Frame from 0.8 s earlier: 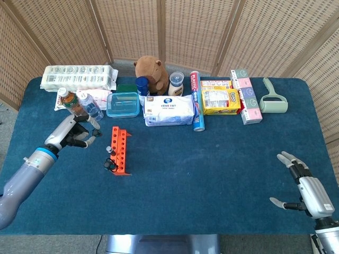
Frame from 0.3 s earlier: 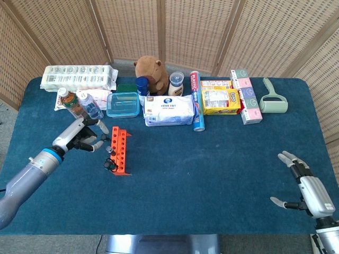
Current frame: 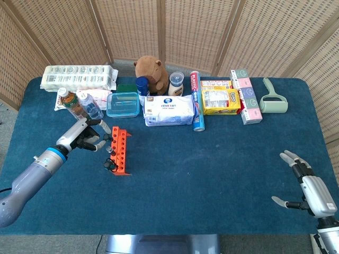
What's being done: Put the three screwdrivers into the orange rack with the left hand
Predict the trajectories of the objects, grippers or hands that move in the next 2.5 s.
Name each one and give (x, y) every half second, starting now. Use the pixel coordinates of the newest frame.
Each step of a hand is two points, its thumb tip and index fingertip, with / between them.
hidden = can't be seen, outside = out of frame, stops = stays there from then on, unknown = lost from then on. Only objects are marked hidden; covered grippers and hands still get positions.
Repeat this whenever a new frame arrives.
left hand: (105, 141)/(110, 133) (105, 139)/(110, 131) (102, 138)/(106, 129) (104, 139)/(109, 128) (100, 135)/(105, 120) (81, 144)/(84, 113)

